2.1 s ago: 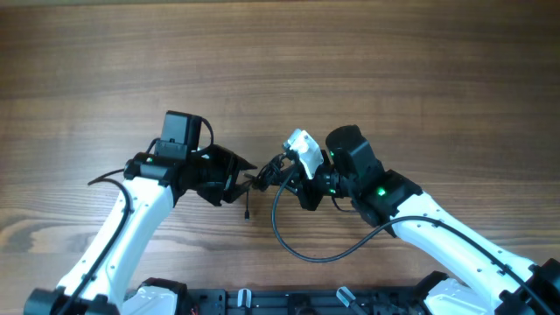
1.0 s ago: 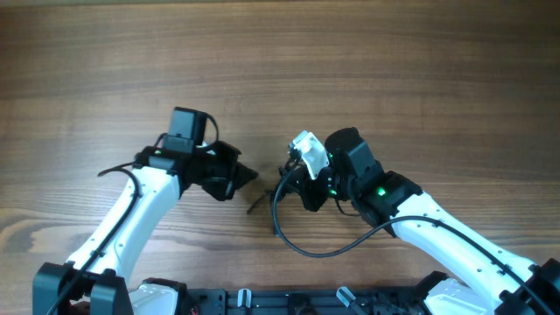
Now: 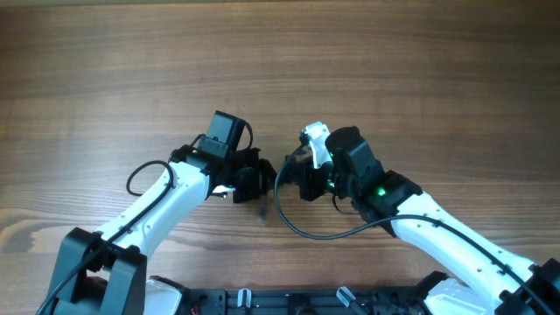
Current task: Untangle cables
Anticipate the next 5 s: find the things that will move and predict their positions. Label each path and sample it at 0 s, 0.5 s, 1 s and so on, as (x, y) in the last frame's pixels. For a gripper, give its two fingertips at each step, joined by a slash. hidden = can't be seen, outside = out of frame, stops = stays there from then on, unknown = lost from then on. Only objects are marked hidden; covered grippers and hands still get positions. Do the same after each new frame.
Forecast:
tangled black cable bundle: (273, 179) (254, 158) (235, 136) (234, 142) (240, 144) (249, 146) (251, 152) (241, 146) (249, 152) (249, 161) (242, 165)
robot's left gripper: (278, 186)/(278, 181) (247, 160)/(247, 159) (212, 138)/(212, 137) (212, 150)/(212, 149) (222, 153)/(222, 153) (238, 162)/(238, 161) (237, 160)/(237, 160) (222, 155)/(222, 154) (247, 163)/(247, 163) (220, 151)/(220, 151) (219, 171)/(219, 170)
robot's right gripper: (287, 170)/(288, 169) (295, 167)/(296, 167) (264, 158)/(277, 154) (243, 162)/(252, 164) (241, 160)/(249, 162) (260, 156)/(270, 162) (264, 153)/(275, 159) (252, 164)/(267, 170) (267, 151)/(272, 155) (296, 178)/(303, 180) (251, 185)/(263, 182)

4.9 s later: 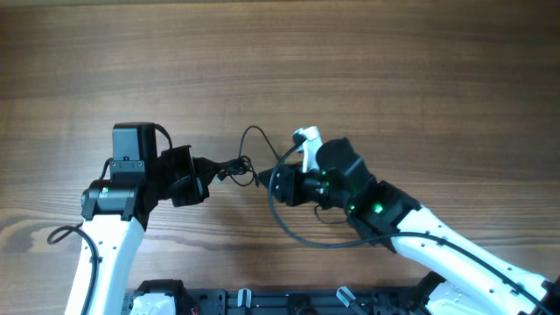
tangled black cable bundle: (242, 165) (240, 164) (246, 169) (243, 167) (244, 169) (237, 161) (248, 170) (257, 179) (257, 177) (257, 171) (259, 172)
robot's left gripper: (218, 168)/(218, 167) (223, 178)/(223, 178) (233, 184)/(233, 184) (220, 172)/(220, 172) (220, 173)/(220, 172) (226, 180)/(226, 180) (244, 177)/(244, 176) (235, 207)/(236, 166) (238, 215)/(239, 181) (254, 188)/(254, 188) (231, 175)/(231, 174)
robot's right gripper: (260, 176)/(271, 174) (235, 175)/(248, 171) (268, 172)/(268, 172) (292, 176)/(312, 174) (247, 187)/(258, 188) (246, 170)/(256, 173) (254, 166)/(255, 166) (267, 176)/(268, 176) (267, 175)/(268, 175) (270, 179)/(270, 179) (301, 169)/(318, 172)

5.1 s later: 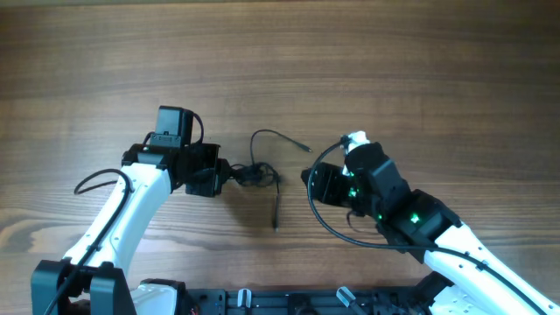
tangled black cable bundle: (259, 172) (260, 170) (255, 157) (249, 145) (244, 133) (260, 123) (284, 130) (284, 129) (272, 126) (265, 124) (275, 123)
robot's left gripper: (232, 173)/(232, 172) (236, 172)/(236, 172) (235, 177)/(235, 176) (244, 174)/(244, 174) (222, 118)/(222, 117) (242, 112)/(242, 112) (281, 133)/(281, 133) (275, 121)/(275, 121) (247, 125)/(247, 125) (251, 116)/(251, 116) (265, 115)/(265, 115)
robot's right gripper: (304, 175)/(323, 179) (287, 188)/(309, 186) (264, 185)/(284, 199) (273, 170)/(279, 177) (291, 183)/(296, 185) (294, 158)/(319, 157) (293, 159)/(322, 148) (282, 157)/(312, 134) (268, 157)/(289, 121) (267, 166)/(270, 157) (271, 158)/(283, 147)

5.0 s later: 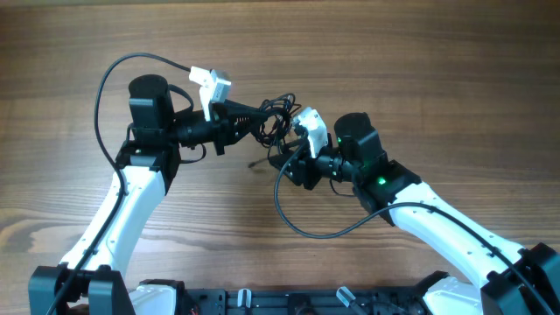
tangled black cable bundle: (275, 123) (273, 119) (275, 116) (276, 114) (280, 117) (275, 125) (283, 139) (284, 133) (282, 131) (276, 138) (271, 145)
robot's left gripper: (265, 116)/(265, 116) (263, 110)/(263, 110) (269, 110)/(269, 110) (264, 103)/(265, 103) (275, 105)/(276, 105) (267, 107)/(267, 107) (279, 127)/(279, 128) (282, 134)/(282, 134) (295, 140)/(295, 140) (270, 124)/(270, 125) (251, 133)/(251, 133)
robot's right gripper: (271, 159)/(282, 148) (267, 155)/(275, 147) (259, 147)/(270, 140) (254, 154)/(272, 144) (260, 145)/(273, 140) (280, 151)/(281, 151) (278, 156)/(278, 156) (287, 141)/(287, 141) (275, 131)/(278, 131) (276, 131)/(293, 138) (281, 146)/(294, 129)

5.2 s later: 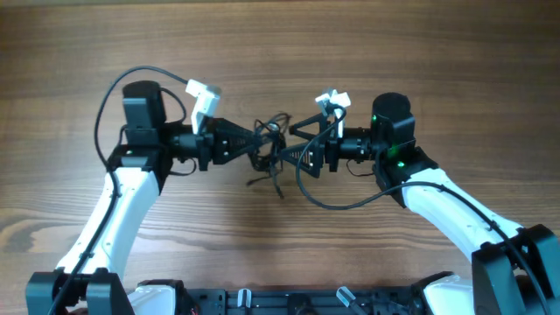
tangled black cable bundle: (269, 148) (281, 146) (285, 142) (288, 141) (290, 144) (292, 147) (292, 147) (288, 145) (261, 139) (223, 132) (213, 130)
robot's left gripper: (261, 142)/(261, 142) (276, 138)/(277, 153) (241, 149)/(262, 134) (260, 142)/(275, 134) (257, 139)/(272, 129) (274, 148)/(285, 143) (254, 135)/(270, 127) (273, 153)/(288, 148) (275, 141)/(275, 141) (219, 135)/(219, 135) (210, 139)/(210, 139)
robot's right gripper: (280, 154)/(289, 131) (280, 146)/(281, 146) (289, 134)/(290, 135) (292, 135)/(293, 135) (295, 139)/(296, 139) (295, 140)/(296, 141) (295, 142)/(296, 142) (293, 141)/(294, 142) (280, 145)/(293, 146) (262, 177)/(280, 165) (230, 167)/(257, 138)

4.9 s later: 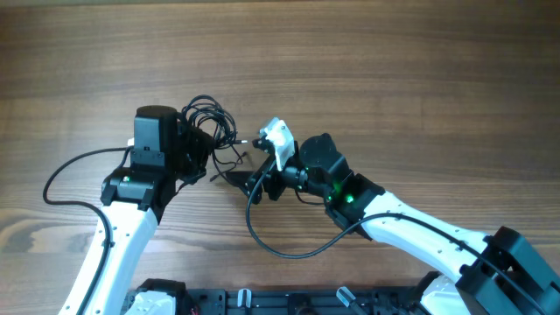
tangled black cable bundle: (211, 129) (220, 132) (216, 125) (224, 122) (229, 124) (244, 130) (259, 137) (269, 139) (269, 140) (266, 150) (275, 174)
robot's left gripper: (209, 139)/(209, 139) (219, 142)/(219, 141) (213, 135)/(213, 135) (225, 134)/(225, 133) (234, 140)/(234, 140) (229, 136)/(229, 136) (259, 140)/(259, 140) (267, 145)/(267, 145) (281, 153)/(281, 153) (242, 148)/(242, 148) (268, 187)/(268, 187)
robot's right gripper: (229, 172)/(254, 142) (224, 169)/(247, 140) (221, 182)/(240, 151) (227, 172)/(243, 150) (235, 159)/(235, 159) (249, 175)/(249, 175) (256, 164)/(257, 164) (270, 146)/(270, 146) (271, 139)/(277, 141) (276, 140)/(298, 147) (304, 152)/(314, 130)

